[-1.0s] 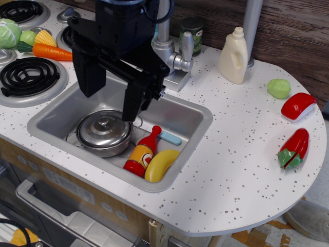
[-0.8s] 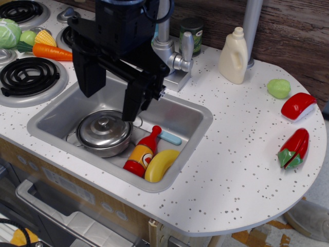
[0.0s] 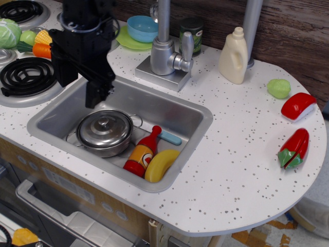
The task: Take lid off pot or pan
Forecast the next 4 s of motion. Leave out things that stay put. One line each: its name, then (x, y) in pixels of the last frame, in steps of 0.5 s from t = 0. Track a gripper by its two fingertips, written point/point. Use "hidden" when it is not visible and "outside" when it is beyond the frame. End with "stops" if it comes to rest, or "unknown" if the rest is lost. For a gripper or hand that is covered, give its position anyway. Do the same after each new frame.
silver pot lid: (104, 129) (104, 129) (104, 129) (104, 129) (104, 129) (99, 118) (90, 101) (56, 76) (39, 74)
black robot gripper: (65, 86)/(90, 107) (72, 95)/(92, 114) (82, 109)/(100, 126) (94, 111)/(108, 126) (103, 121)/(112, 130) (97, 110)/(105, 117) (90, 94)/(97, 101) (57, 69)/(63, 76) (38, 67)/(44, 74)

